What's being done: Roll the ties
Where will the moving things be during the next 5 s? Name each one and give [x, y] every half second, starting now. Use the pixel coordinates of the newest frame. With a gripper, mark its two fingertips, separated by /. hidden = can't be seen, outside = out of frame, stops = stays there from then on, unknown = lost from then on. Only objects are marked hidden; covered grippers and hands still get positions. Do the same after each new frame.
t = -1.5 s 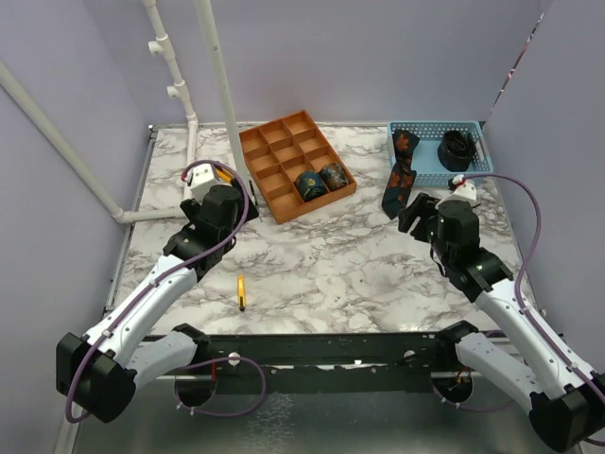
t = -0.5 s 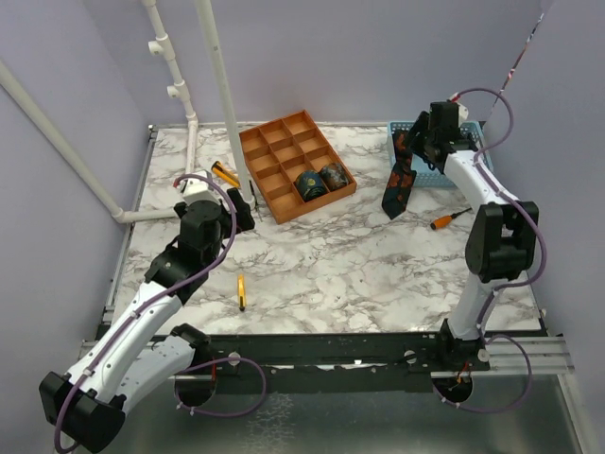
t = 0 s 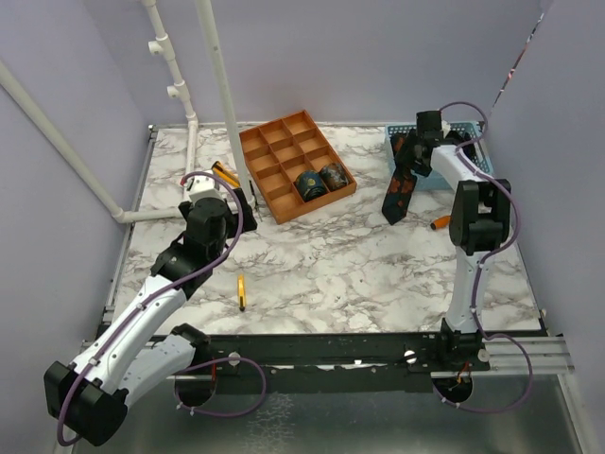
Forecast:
dark tie with orange flowers: [401, 178] [405, 158] [409, 138] [394, 196] [377, 238] [369, 253] [369, 253] [349, 240] [324, 224] [364, 264] [345, 297]
robot's left gripper: [215, 215]/[249, 207] [215, 215]/[249, 208] [215, 215]/[249, 207] [213, 214]/[247, 206] [215, 215]/[249, 207] [233, 216]/[266, 212] [237, 223]/[269, 221] [226, 225]/[258, 221] [235, 172]/[267, 173] [267, 167]/[290, 188] [306, 215]/[317, 248]
robot's right gripper: [399, 162]/[414, 171] [404, 163]/[404, 163] [424, 98]/[424, 98] [388, 167]/[388, 167] [378, 254]/[399, 254] [379, 263]/[405, 271] [337, 299]/[366, 287] [340, 296]/[340, 296] [360, 210]/[360, 210] [356, 271]/[356, 271] [342, 273]/[342, 273]

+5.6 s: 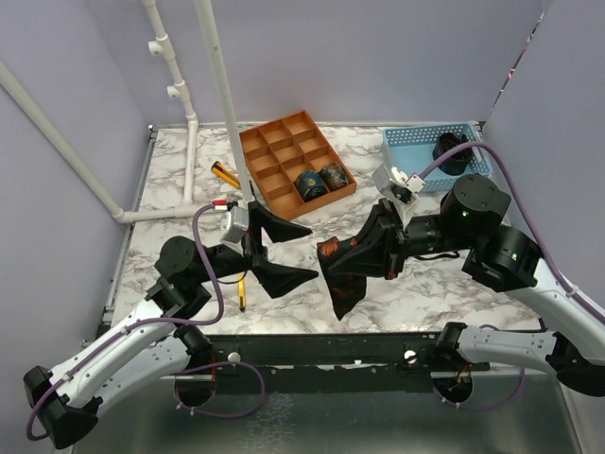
dark tie with orange flowers: [342, 275] [333, 272] [328, 251] [342, 264] [331, 284] [329, 283] [329, 283] [329, 280] [331, 276] [331, 273] [336, 264]
robot's left gripper: [312, 231]/[319, 269] [335, 247]/[347, 281] [294, 214]/[294, 214] [262, 210]/[262, 210] [264, 237]/[264, 237] [258, 241]/[258, 241] [256, 242]/[256, 242] [237, 242]/[268, 243] [228, 237]/[266, 237] [225, 232]/[264, 231] [225, 231]/[264, 230]
robot's right gripper: [328, 268]/[328, 268] [322, 258]/[322, 258] [329, 252]/[329, 252] [345, 261]/[350, 260] [351, 277]/[373, 279] [351, 295]/[370, 298] [353, 296]/[353, 296] [376, 286]/[376, 286] [379, 296]/[388, 298] [371, 296]/[394, 306] [385, 266]/[404, 282]

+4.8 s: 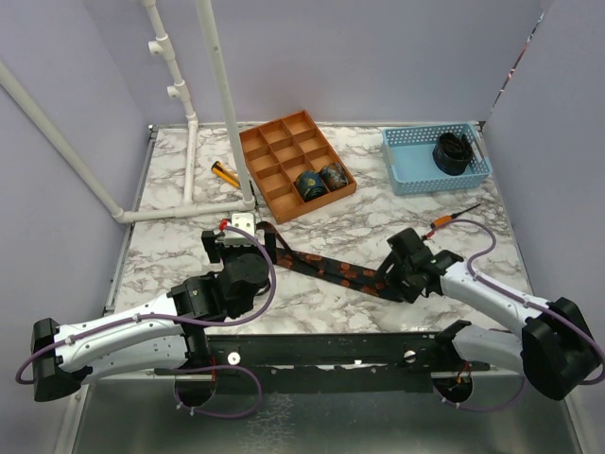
dark tie with orange flowers: [331, 270] [349, 257] [376, 253] [382, 250] [391, 255] [393, 256] [390, 260] [386, 265] [383, 270] [371, 271] [361, 270]
robot's left gripper: [225, 232]/[264, 231] [226, 228]/[265, 227] [234, 231]/[273, 232] [242, 233]/[279, 235] [241, 233]/[279, 235] [259, 251]/[294, 252] [270, 263]/[290, 260] [273, 260]/[273, 260] [258, 249]/[258, 249] [260, 256]/[264, 256] [258, 257]/[265, 256]
robot's right gripper: [378, 278]/[396, 294] [425, 254]/[443, 270] [429, 223]/[445, 235] [381, 250]/[394, 257] [429, 257]/[440, 269] [370, 236]/[386, 242] [369, 244]/[385, 248] [368, 246]/[385, 249] [356, 264]/[371, 267] [348, 282]/[362, 280] [359, 275]/[359, 275]

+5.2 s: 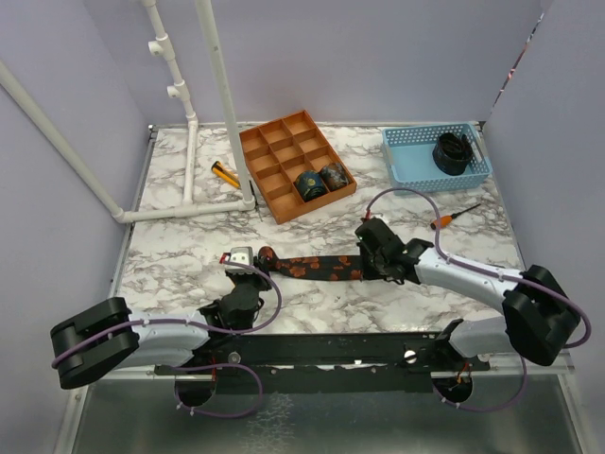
dark tie with orange flowers: [359, 269] [359, 269] [359, 269] [358, 269] [357, 269] [366, 268] [376, 267] stops
robot's left gripper: [257, 256]/[265, 256] [246, 255]/[271, 253] [239, 254]/[268, 249] [234, 253]/[263, 244] [229, 252]/[261, 243] [230, 253]/[262, 245] [232, 255]/[264, 246] [245, 257]/[276, 252] [267, 257]/[285, 253] [266, 257]/[277, 255] [259, 258]/[267, 256]
robot's right gripper: [362, 272]/[362, 272] [361, 257]/[361, 257] [356, 249]/[356, 249] [343, 267]/[356, 264] [349, 275]/[351, 275] [350, 263]/[350, 263] [352, 258]/[352, 258] [349, 255]/[364, 253] [355, 262]/[361, 262] [359, 267]/[359, 267] [358, 270]/[361, 270]

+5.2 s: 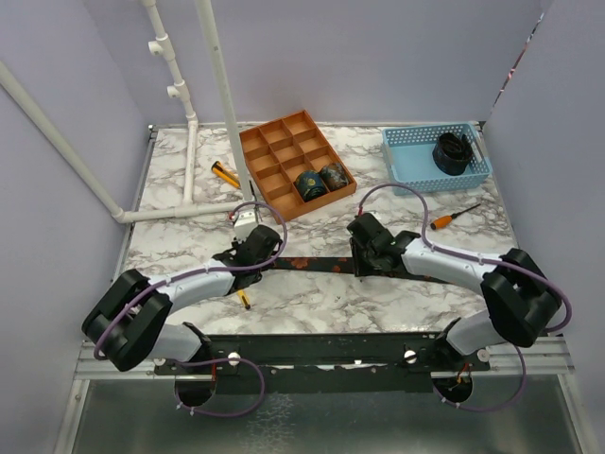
dark tie with orange flowers: [376, 267] [377, 266] [378, 266] [378, 266] [378, 266] [387, 267] [395, 268] stops
robot's left gripper: [257, 257]/[264, 255] [248, 244]/[270, 237] [243, 244]/[268, 234] [243, 246]/[269, 237] [249, 259]/[264, 254] [260, 241]/[260, 241] [260, 257]/[260, 257] [249, 241]/[249, 241] [239, 241]/[239, 241] [237, 247]/[237, 247] [241, 260]/[251, 253]
robot's right gripper: [356, 271]/[366, 269] [397, 249]/[410, 253] [415, 260]/[425, 268] [370, 241]/[380, 243] [317, 257]/[325, 256] [325, 259]/[331, 259] [330, 267]/[336, 266] [296, 251]/[298, 251] [256, 261]/[257, 261] [256, 270]/[257, 270] [269, 246]/[271, 245]

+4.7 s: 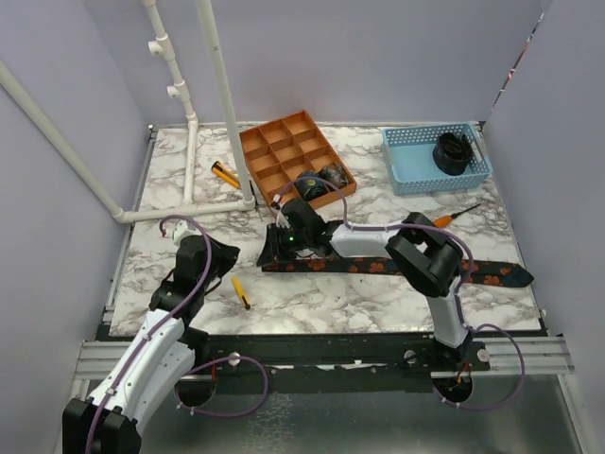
dark tie with orange flowers: [397, 268] [397, 268] [397, 268] [397, 268] [397, 268] [397, 268] [397, 268] [397, 268] [399, 268] [407, 269] [415, 270]
robot's left gripper: [237, 248]/[237, 248] [253, 262]/[264, 257] [253, 262]/[265, 257] [262, 261]/[271, 259] [269, 260]/[273, 259] [259, 265]/[269, 261] [259, 264]/[270, 260] [265, 263]/[265, 263] [271, 257]/[271, 257] [292, 260]/[292, 260] [291, 254]/[291, 254]
robot's right gripper: [258, 264]/[260, 264] [286, 262]/[287, 261] [291, 265]/[292, 264] [291, 265]/[292, 264] [291, 265]/[292, 264] [291, 265]/[292, 264] [291, 265]/[292, 264] [291, 265]/[292, 264] [291, 265]/[291, 265] [287, 268]/[288, 268] [307, 267]/[310, 267]

